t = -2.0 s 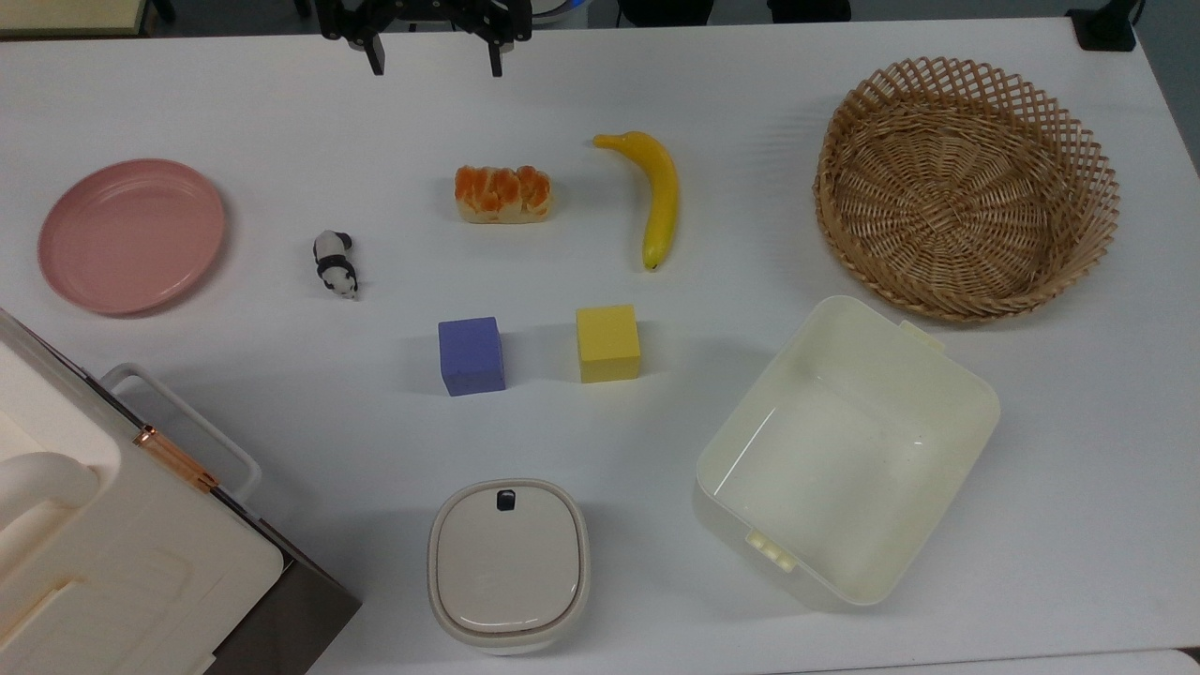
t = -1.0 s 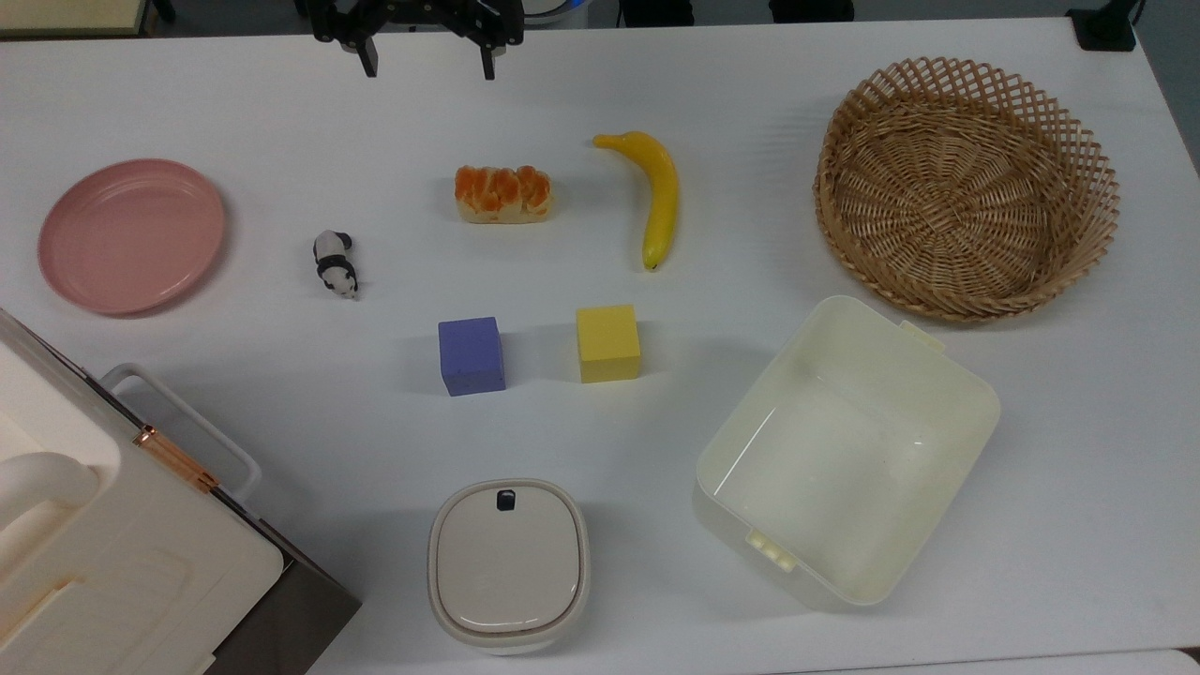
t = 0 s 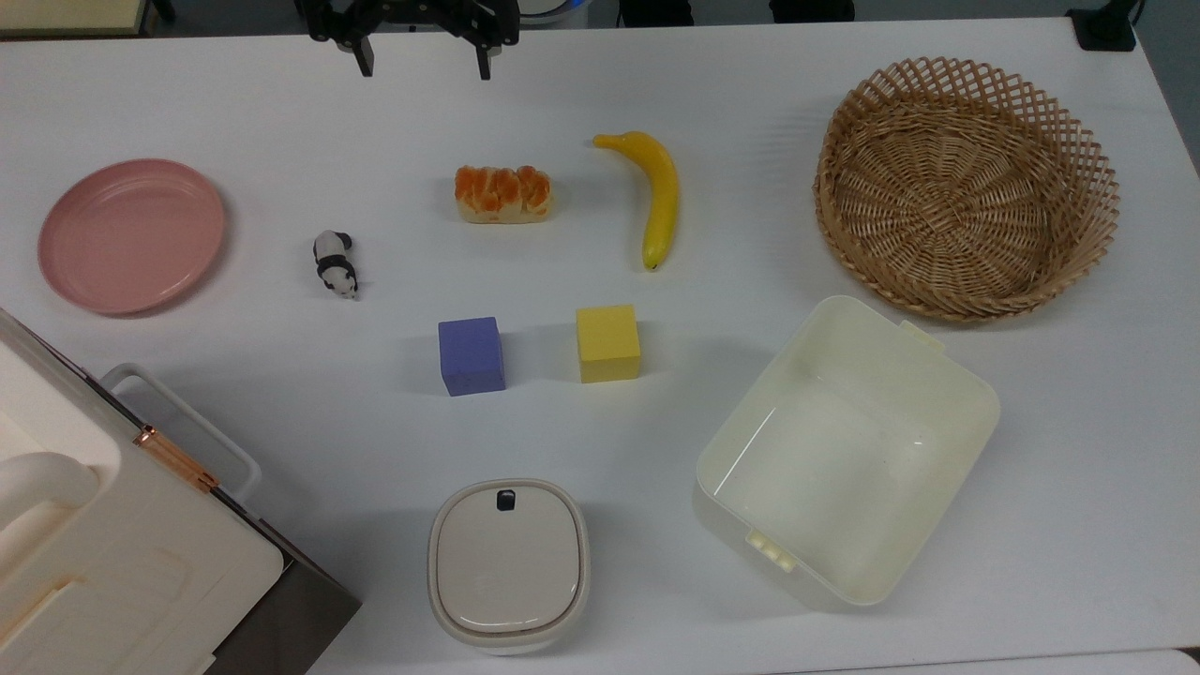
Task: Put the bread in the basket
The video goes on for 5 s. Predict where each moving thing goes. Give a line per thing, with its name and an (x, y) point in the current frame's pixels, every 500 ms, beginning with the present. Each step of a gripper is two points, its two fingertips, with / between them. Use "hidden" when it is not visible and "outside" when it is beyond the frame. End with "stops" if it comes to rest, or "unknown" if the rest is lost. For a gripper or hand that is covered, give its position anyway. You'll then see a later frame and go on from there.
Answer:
gripper: (371, 66)/(477, 70) (364, 65)/(470, 69) (364, 66)/(470, 70) (364, 69)/(470, 73) (374, 76)/(478, 79) (398, 44)/(496, 28) (408, 78)/(474, 25) (471, 176)/(512, 118) (487, 212)/(512, 151) (487, 223)/(504, 160) (492, 210)/(500, 183)

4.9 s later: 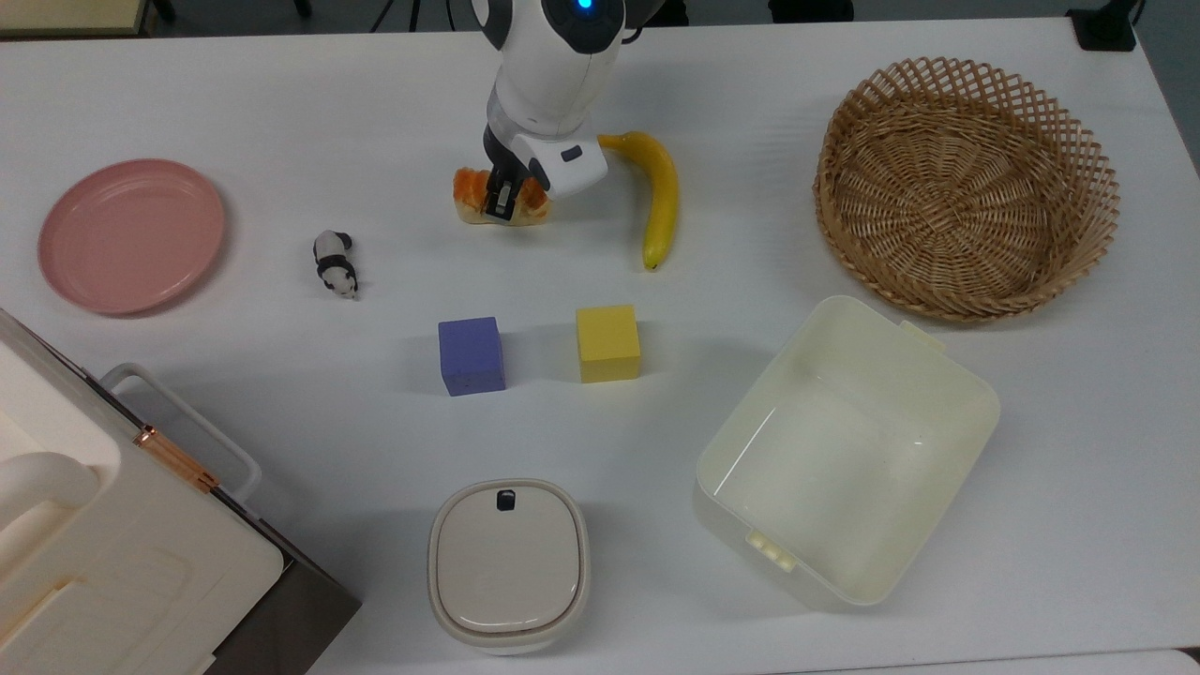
bread roll: (501, 197) (492, 178) (520, 172) (531, 166) (572, 156) (776, 113) (938, 90) (936, 165) (891, 218) (883, 225) (883, 225)
gripper: (492, 211)/(500, 181) (482, 192)/(492, 166) (507, 169)/(531, 149) (499, 160)/(535, 155) (537, 151)/(576, 153) (768, 104)/(812, 100) (922, 79)/(970, 63) (940, 123)/(1004, 101) (928, 128)/(1009, 103) (728, 166)/(824, 166) (481, 111)/(582, 119)

